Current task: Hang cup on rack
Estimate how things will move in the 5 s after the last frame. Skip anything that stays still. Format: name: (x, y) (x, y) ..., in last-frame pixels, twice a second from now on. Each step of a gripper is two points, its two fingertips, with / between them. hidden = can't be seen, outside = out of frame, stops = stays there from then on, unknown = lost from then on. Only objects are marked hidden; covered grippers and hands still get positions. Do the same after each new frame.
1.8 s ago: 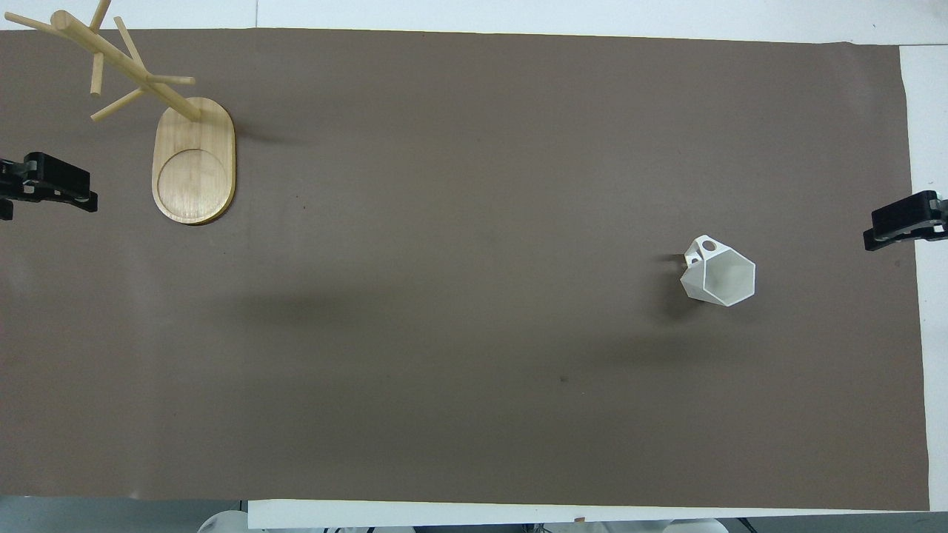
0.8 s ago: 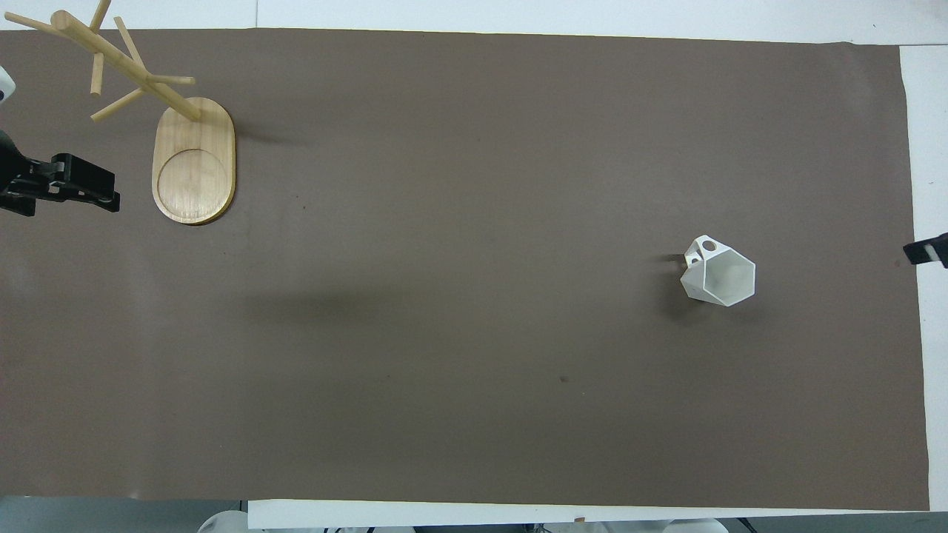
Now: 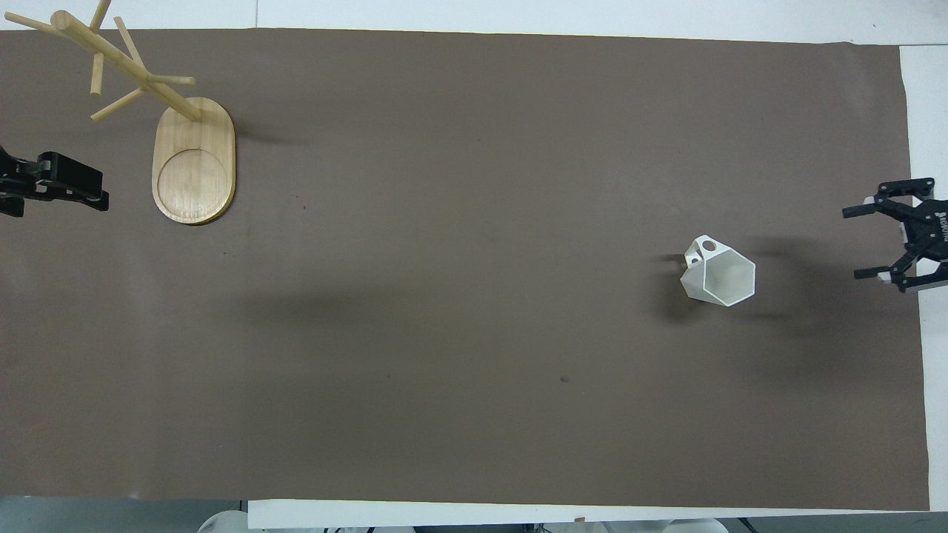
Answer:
white hexagonal cup: (720, 272) (720, 272) (718, 272) (715, 271) (713, 272) (709, 278) (699, 272) (634, 244) (516, 220) (393, 218) (348, 239)
robot's left gripper: (101, 201)/(22, 207) (100, 201)/(21, 207) (100, 201)/(21, 207) (100, 201)/(21, 207) (100, 201)/(21, 207) (100, 201)/(21, 207) (104, 203)/(26, 209) (105, 203)/(26, 209) (105, 196)/(27, 202) (116, 193)/(38, 199) (136, 182)/(59, 191)
robot's right gripper: (848, 214)/(859, 270) (761, 235)/(772, 291) (732, 244)/(740, 297) (714, 242)/(722, 295) (703, 256)/(712, 308) (690, 261)/(701, 313) (673, 263)/(682, 306) (602, 228)/(607, 273) (493, 204)/(491, 251) (382, 206)/(370, 253) (325, 236)/(312, 284)

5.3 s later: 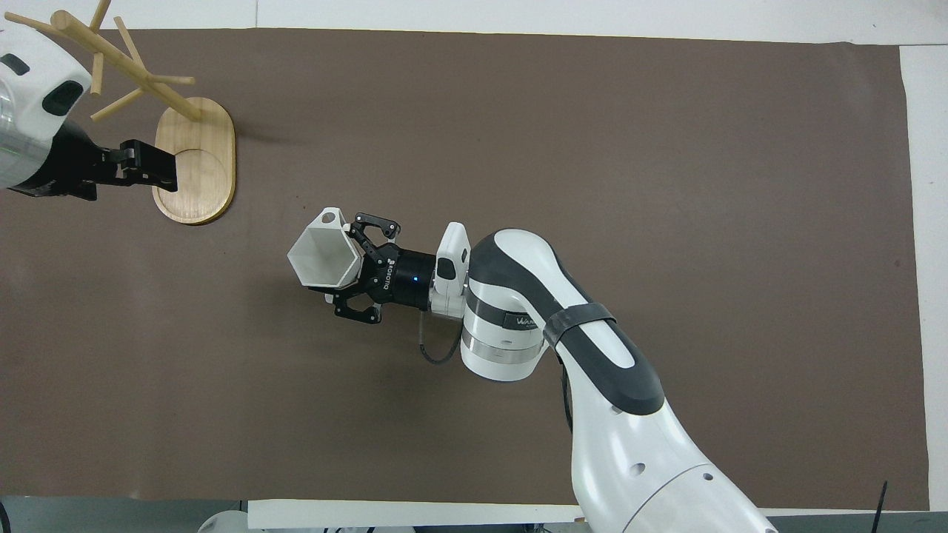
white hexagonal cup: (324, 250) (322, 250) (321, 250) (324, 250) (326, 250) (327, 250) (327, 249) (330, 244) (329, 223) (307, 197) (267, 125)
robot's left gripper: (171, 182)/(97, 191) (276, 205)/(211, 212) (318, 236)/(254, 239) (310, 246)/(259, 249) (307, 251)/(268, 253) (300, 252)/(290, 252) (300, 251)/(290, 252) (302, 251)/(294, 252) (305, 239)/(298, 240) (284, 219)/(276, 221) (240, 138)/(233, 141)
robot's right gripper: (321, 235)/(310, 284) (320, 234)/(309, 283) (319, 235)/(308, 284) (319, 235)/(309, 284) (321, 234)/(310, 283) (322, 234)/(311, 282) (322, 233)/(311, 282) (332, 220)/(316, 279) (398, 176)/(384, 235) (515, 160)/(513, 219) (644, 182)/(652, 240)

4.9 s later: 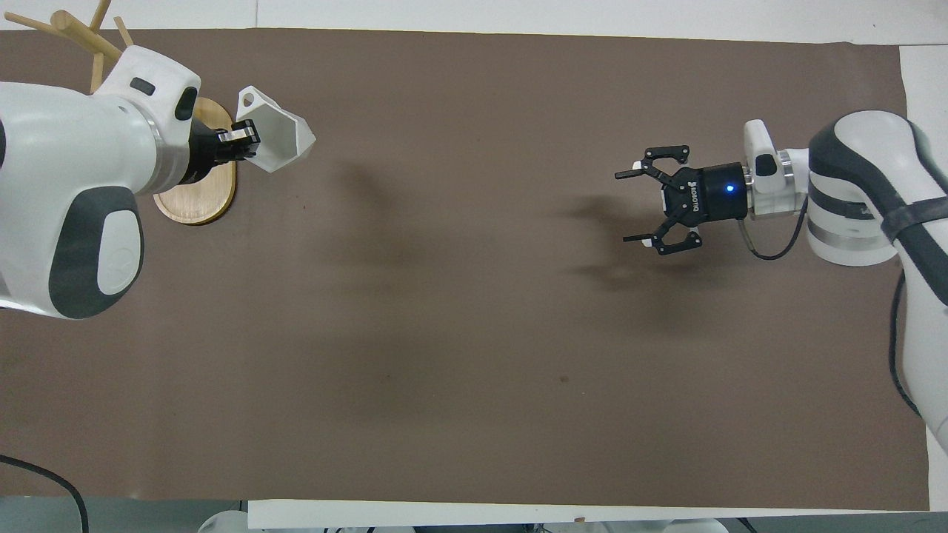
white hexagonal cup: (274, 132) (248, 109) (237, 97) (224, 91) (213, 95) (213, 100) (210, 108) (204, 108) (199, 108) stops
robot's left gripper: (252, 154)/(246, 157) (228, 124)/(222, 127) (215, 115)/(210, 118) (200, 111)/(195, 113) (192, 114)/(187, 117) (190, 117)/(186, 120) (181, 124)/(175, 126) (175, 124)/(169, 125) (169, 123)/(163, 124) (165, 123)/(159, 124) (169, 122)/(144, 129)
robot's right gripper: (607, 178)/(614, 235) (732, 198)/(740, 261) (820, 214)/(807, 279) (842, 234)/(787, 271) (878, 268)/(805, 270) (889, 285)/(815, 281) (894, 289)/(819, 284) (895, 291)/(819, 282) (898, 291)/(822, 281) (909, 285)/(834, 273) (929, 274)/(855, 259)

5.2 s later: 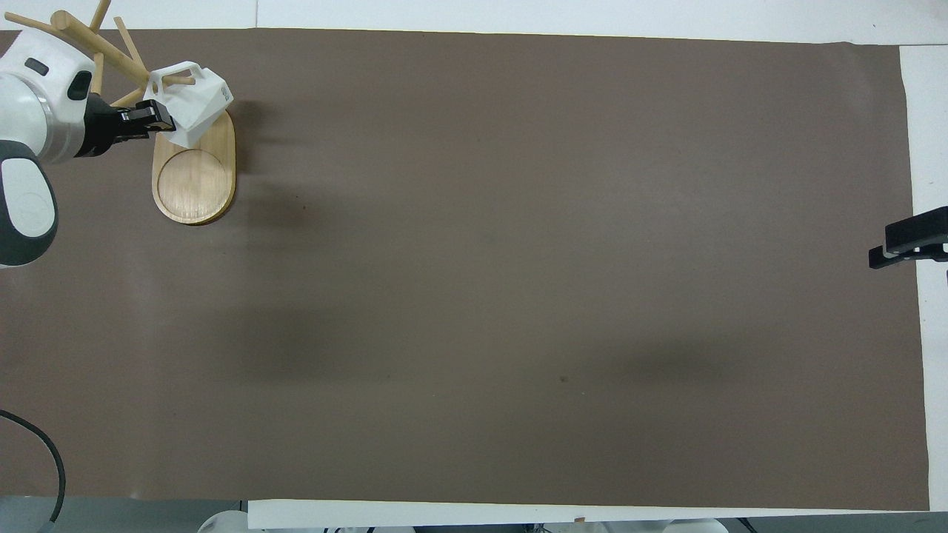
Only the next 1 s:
robot's left gripper: (169, 122)/(144, 130) (157, 144)/(126, 153) (97, 182)/(18, 197)

